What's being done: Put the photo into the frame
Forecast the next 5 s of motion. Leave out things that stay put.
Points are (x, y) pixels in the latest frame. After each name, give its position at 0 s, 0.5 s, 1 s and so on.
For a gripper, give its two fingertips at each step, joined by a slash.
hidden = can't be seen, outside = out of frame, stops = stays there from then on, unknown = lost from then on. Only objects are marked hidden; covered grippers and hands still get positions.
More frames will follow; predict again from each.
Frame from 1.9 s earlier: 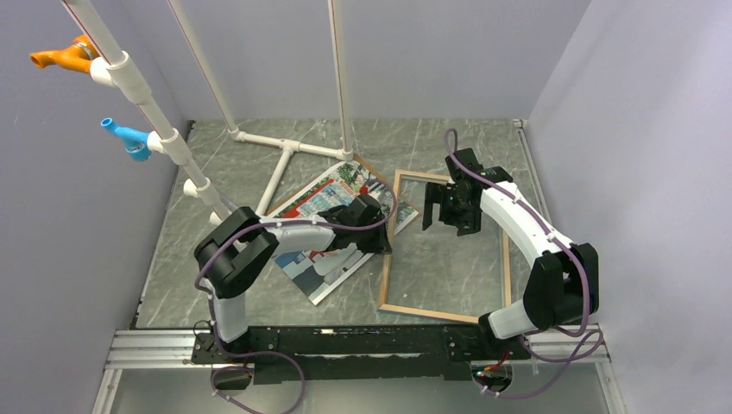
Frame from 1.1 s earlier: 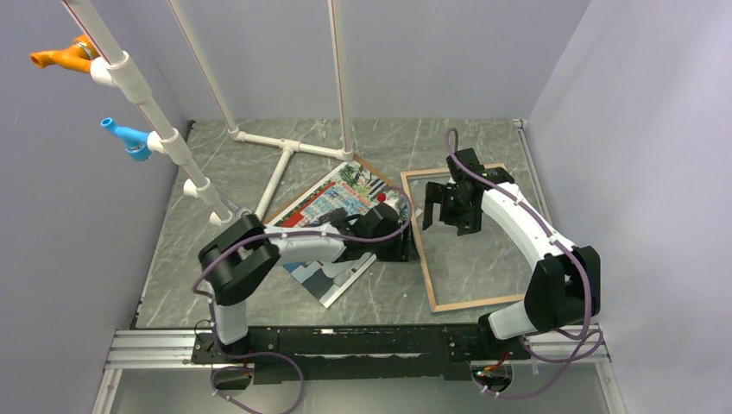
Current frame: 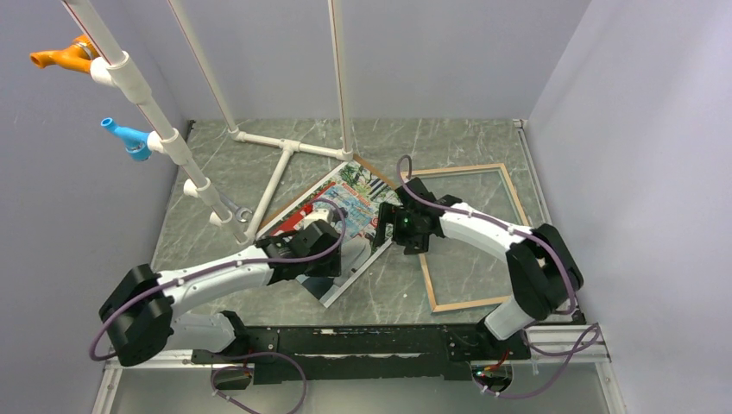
wooden picture frame: (471, 233) (480, 233) (488, 232) (493, 233) stops
colourful photo with white back: (340, 230) (340, 230) (340, 230) (340, 230) (340, 230) (340, 230) (340, 230) (340, 229) (340, 229) (343, 230) (355, 234)
robot's left gripper: (317, 266)/(340, 267) (317, 275)/(337, 277) (321, 274)/(340, 275) (321, 274)/(340, 275) (321, 274)/(339, 274) (324, 272)/(341, 273) (326, 272)/(341, 272) (326, 271)/(340, 272) (326, 270)/(339, 271) (317, 274)/(343, 276) (324, 259)/(355, 268)
robot's right gripper: (374, 244)/(404, 251) (379, 218)/(409, 224) (394, 212)/(423, 218) (401, 209)/(430, 218) (404, 200)/(428, 212) (404, 196)/(426, 210) (404, 197)/(424, 212) (405, 194)/(420, 209) (404, 207)/(410, 213) (409, 211)/(409, 211) (419, 206)/(419, 206)

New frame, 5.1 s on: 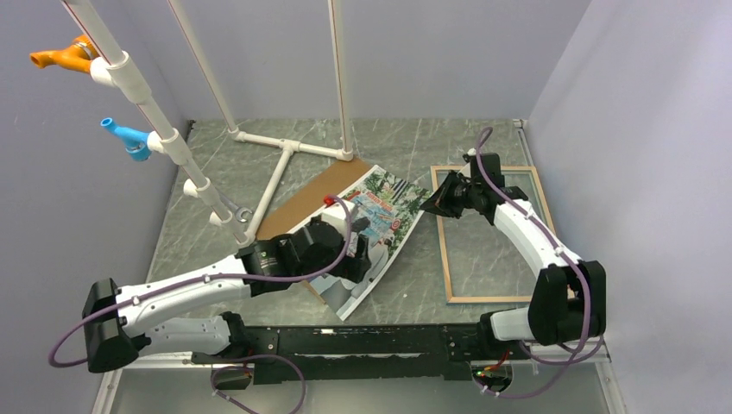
wooden picture frame: (496, 233) (496, 233) (496, 233) (496, 233) (496, 233) (496, 233) (496, 233) (496, 234) (491, 237) (464, 225) (456, 230)
colourful photo with white back: (358, 236) (358, 237) (358, 237) (357, 235) (358, 229) (371, 204) (375, 176) (332, 178) (351, 219) stops
robot's left gripper: (339, 250)/(370, 263) (374, 255)/(402, 272) (365, 262)/(384, 273) (361, 265)/(362, 266) (363, 255)/(363, 255) (357, 229)/(357, 229) (331, 198)/(331, 198) (331, 198)/(331, 198) (336, 201)/(336, 201) (335, 201)/(335, 201) (329, 201)/(329, 201)
robot's right gripper: (422, 206)/(422, 207) (424, 204)/(425, 205) (422, 201)/(423, 201) (420, 201)/(421, 202) (417, 185)/(438, 202) (427, 208)/(455, 222) (426, 232)/(451, 241) (429, 243)/(450, 247) (433, 242)/(435, 242) (410, 232)/(412, 232) (396, 245)/(398, 246)

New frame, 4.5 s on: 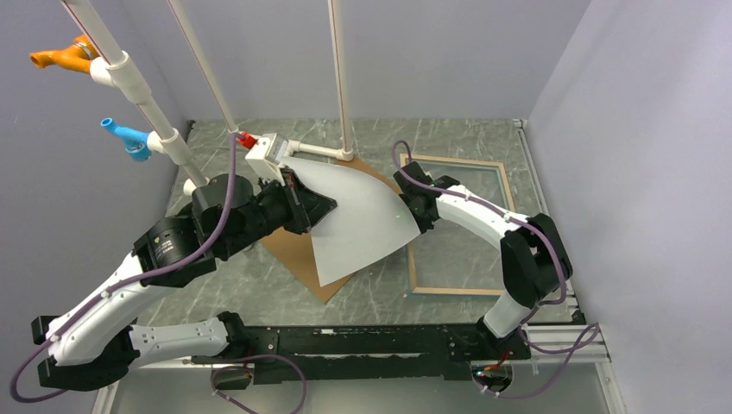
wooden picture frame: (461, 224) (455, 231) (451, 237) stops
colourful photo with white back: (351, 217) (347, 220) (352, 219) (396, 209) (421, 201) (412, 185) (370, 178) (394, 219) (405, 226) (417, 233) (426, 234)
robot's left gripper: (335, 201)/(335, 201) (329, 201)/(329, 201) (330, 204)/(330, 204) (361, 200)/(361, 200) (385, 191)/(385, 191) (356, 169)/(356, 169) (346, 188)/(346, 188) (378, 195)/(378, 195) (411, 184)/(411, 184) (393, 248)/(393, 248) (395, 251)/(401, 250)
robot's right gripper: (409, 233)/(410, 233) (393, 246)/(398, 246) (374, 245)/(401, 247) (418, 214)/(448, 225) (453, 182)/(484, 195) (461, 188)/(494, 202) (455, 185)/(485, 199) (460, 171)/(488, 184) (470, 165)/(500, 178) (461, 178)/(490, 192) (460, 179)/(489, 193)

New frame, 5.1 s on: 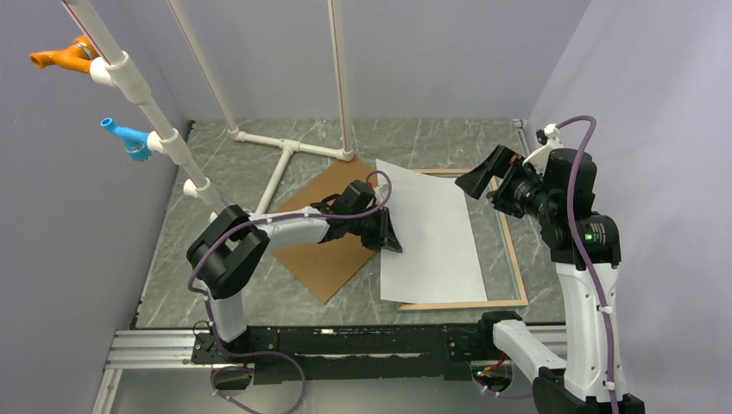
colourful photo with white back: (429, 234) (442, 234) (451, 234) (451, 235) (452, 236) (452, 237) (452, 237) (452, 237) (452, 237) (452, 237) (458, 234)
robot's left gripper: (398, 251)/(401, 250) (417, 245)/(418, 245) (426, 247)/(428, 247) (423, 251)/(437, 249) (407, 247)/(434, 246) (385, 233)/(417, 238) (332, 224)/(368, 230) (295, 272)/(330, 277) (314, 284)/(347, 286) (327, 287)/(358, 289) (327, 289)/(358, 290)
robot's right gripper: (459, 179)/(488, 193) (459, 180)/(488, 194) (459, 180)/(488, 194) (459, 180)/(487, 194) (457, 181)/(486, 195) (456, 182)/(483, 196) (448, 188)/(473, 203) (420, 204)/(444, 217) (372, 231)/(401, 235) (357, 231)/(387, 230) (364, 230)/(394, 229)

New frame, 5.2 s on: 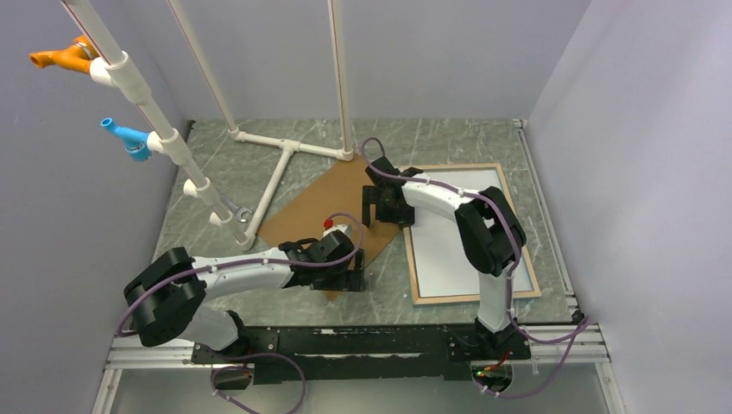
wooden picture frame: (462, 231) (484, 225) (486, 226) (486, 226) (486, 226) (486, 226) (490, 226) stops
colourful photo with white back: (462, 231) (484, 225) (486, 226) (486, 226) (486, 226) (486, 226) (490, 226) stops
brown backing board: (342, 223) (360, 217) (361, 217) (361, 217) (361, 217) (361, 217) (364, 216) (367, 217) (363, 229) stops
robot's left gripper: (333, 287)/(363, 288) (343, 284)/(371, 283) (343, 286)/(367, 283) (337, 304)/(365, 304) (335, 264)/(345, 264) (338, 267)/(338, 267) (338, 271)/(338, 271) (345, 269)/(345, 269) (347, 289)/(347, 289) (326, 291)/(344, 292) (330, 268)/(346, 267)
robot's right gripper: (370, 225)/(401, 226) (390, 220)/(420, 224) (393, 214)/(423, 217) (391, 220)/(421, 221) (379, 226)/(409, 224) (375, 230)/(405, 227) (394, 217)/(424, 218) (403, 210)/(433, 211) (380, 228)/(410, 225) (366, 243)/(396, 236) (369, 251)/(400, 250)

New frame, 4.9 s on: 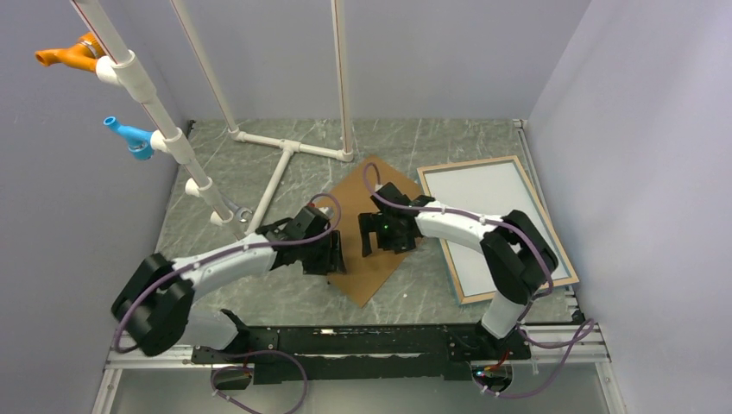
wooden picture frame: (493, 225) (493, 225) (493, 228) (494, 231) (496, 231) (502, 239) stops
colourful photo with white back: (493, 225) (493, 225) (493, 228) (494, 231) (496, 231) (502, 239) stops
brown backing board: (363, 229) (363, 229) (363, 229) (364, 229) (364, 229) (362, 242) (361, 242) (361, 242) (360, 242) (351, 241) (359, 250)
robot's left gripper: (328, 273)/(345, 272) (338, 253)/(345, 253) (340, 255)/(345, 256) (339, 259)/(342, 259) (337, 260)/(340, 260) (328, 282)/(330, 282) (304, 281)/(327, 282) (291, 245)/(317, 246) (287, 235)/(312, 236) (296, 240)/(318, 241) (300, 265)/(323, 263)
robot's right gripper: (364, 253)/(394, 251) (411, 230)/(443, 230) (431, 234)/(445, 233) (437, 226)/(439, 226) (441, 222)/(443, 222) (445, 231)/(447, 231) (431, 231)/(458, 232) (405, 234)/(435, 241) (391, 240)/(417, 252) (382, 227)/(408, 238) (387, 227)/(414, 237)

